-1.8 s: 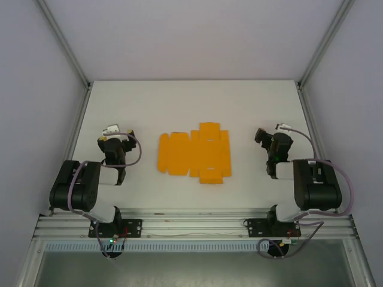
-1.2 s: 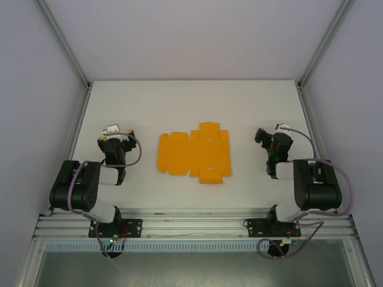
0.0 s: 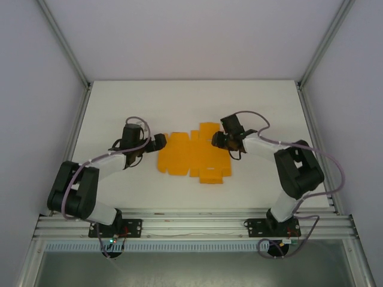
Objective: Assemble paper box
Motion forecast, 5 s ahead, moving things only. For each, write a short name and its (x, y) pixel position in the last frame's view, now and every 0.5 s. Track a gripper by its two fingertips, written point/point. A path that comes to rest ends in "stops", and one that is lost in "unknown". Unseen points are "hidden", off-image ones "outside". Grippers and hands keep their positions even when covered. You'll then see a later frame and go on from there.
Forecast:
orange paper box: (195, 154) (195, 152) (198, 151) (199, 135) (200, 119) (199, 120) (199, 148) (198, 164) (197, 164) (195, 162) (194, 161)
robot's left gripper: (148, 141)/(165, 139) (163, 147)/(175, 145) (175, 145)/(177, 145) (177, 120)/(177, 120) (173, 116)/(173, 116) (166, 116)/(172, 117) (138, 133)/(158, 129) (168, 124)/(184, 122) (183, 127)/(195, 127) (188, 131)/(197, 130) (194, 130)/(196, 129)
robot's right gripper: (211, 141)/(219, 141) (211, 145)/(219, 145) (211, 143)/(219, 144) (224, 126)/(240, 126) (230, 128)/(234, 127) (232, 131)/(232, 131) (223, 142)/(224, 142) (212, 141)/(212, 140) (208, 136)/(208, 136) stops

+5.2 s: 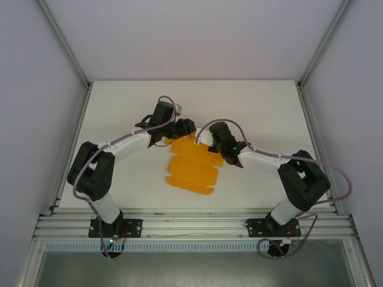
orange paper box: (194, 161) (193, 157) (191, 153) (191, 153) (191, 153) (192, 151) (195, 148) (198, 144) (200, 144) stops
robot's left gripper: (190, 130)/(196, 128) (142, 140)/(161, 136) (153, 144)/(169, 142) (170, 143)/(178, 144) (176, 142)/(176, 142) (176, 143)/(176, 143) (168, 144)/(180, 145) (137, 128)/(157, 126) (146, 129)/(164, 126) (170, 132)/(182, 135) (174, 132)/(186, 137)
robot's right gripper: (208, 134)/(208, 134) (211, 129)/(211, 129) (209, 131)/(209, 131) (206, 134)/(206, 133) (207, 134)/(207, 133) (214, 136)/(215, 135) (214, 133)/(214, 133) (214, 123)/(214, 123) (212, 123)/(212, 123) (212, 123)/(212, 123) (211, 128)/(211, 128)

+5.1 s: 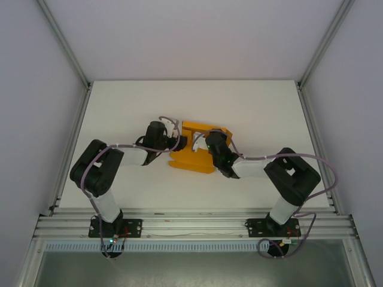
robot's left gripper: (176, 133)/(187, 138) (177, 133)/(187, 138) (183, 129)/(189, 133) (183, 128)/(184, 129) (180, 130)/(184, 130) (182, 133)/(183, 133) (180, 131)/(181, 131) stops
robot's right gripper: (211, 130)/(211, 130) (210, 134)/(210, 134) (209, 133)/(209, 133) (209, 132)/(209, 132) (208, 132)/(208, 132) (208, 133)/(208, 133) (213, 138)/(221, 118) (222, 124)/(242, 109) (208, 129)/(226, 114) (215, 125)/(235, 114) (224, 138)/(244, 128)

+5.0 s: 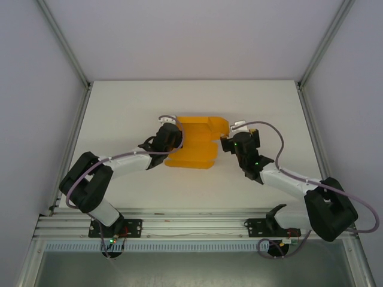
orange paper box: (195, 141) (195, 139) (196, 141) (196, 143) (195, 146) (192, 147) (193, 145) (198, 142) (205, 139) (209, 138) (203, 146)
robot's left gripper: (178, 131)/(178, 132) (180, 132)/(180, 132) (180, 132)/(181, 132) (182, 134)/(182, 134) (184, 134)/(185, 134) (181, 134)/(181, 134) (180, 132)/(181, 132) (181, 132)/(181, 132) (183, 131)/(183, 131) (190, 131)/(190, 131) (190, 130)/(191, 130)
robot's right gripper: (224, 138)/(244, 128) (210, 129)/(229, 119) (220, 132)/(242, 123) (241, 130)/(261, 125) (216, 138)/(222, 131) (207, 139)/(213, 132) (213, 145)/(220, 138) (210, 142)/(215, 133) (208, 127)/(212, 124) (218, 120)/(218, 120) (216, 122)/(228, 121)

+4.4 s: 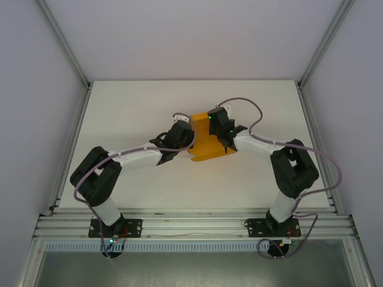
orange paper box: (210, 136) (204, 145) (199, 153) (193, 161) (188, 157) (190, 152) (190, 152) (190, 152) (189, 151) (185, 144) (192, 137)
robot's left gripper: (189, 132)/(190, 132) (191, 130)/(192, 130) (189, 128)/(189, 128) (190, 141)/(191, 142) (183, 144)/(183, 145) (183, 142)/(183, 143) (188, 122)/(191, 142) (165, 82)/(185, 96) (127, 136)/(149, 134) (124, 131)/(146, 128) (125, 131)/(147, 128)
robot's right gripper: (216, 121)/(217, 121) (217, 120)/(223, 119) (210, 122)/(230, 114) (236, 130)/(259, 129) (238, 143)/(260, 142) (233, 144)/(254, 142) (236, 140)/(257, 138) (226, 142)/(243, 133) (191, 140)/(193, 128) (193, 142)/(195, 139) (204, 149)/(208, 147)

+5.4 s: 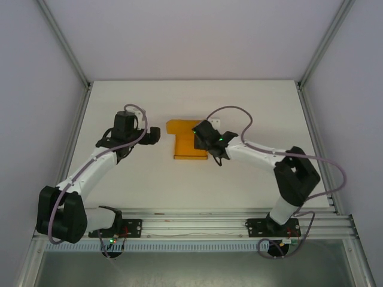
orange paper box: (191, 139) (191, 136) (191, 134) (187, 131) (189, 130) (190, 131) (190, 138) (190, 141) (190, 143) (191, 145) (192, 146)
robot's left gripper: (138, 128)/(158, 131) (161, 117)/(171, 126) (173, 126)/(173, 126) (173, 118)/(173, 118) (175, 120)/(175, 120) (177, 123)/(178, 123) (176, 135)/(186, 135) (160, 128)/(181, 125) (167, 134)/(181, 128) (174, 141)/(182, 137) (177, 139)/(182, 137)
robot's right gripper: (196, 142)/(213, 138) (200, 123)/(209, 113) (204, 123)/(204, 123) (201, 123)/(201, 123) (198, 122)/(198, 122) (199, 126)/(199, 126) (202, 133)/(202, 133) (202, 135)/(202, 135) (202, 138)/(203, 137) (205, 155)/(214, 151) (207, 149)/(224, 144)

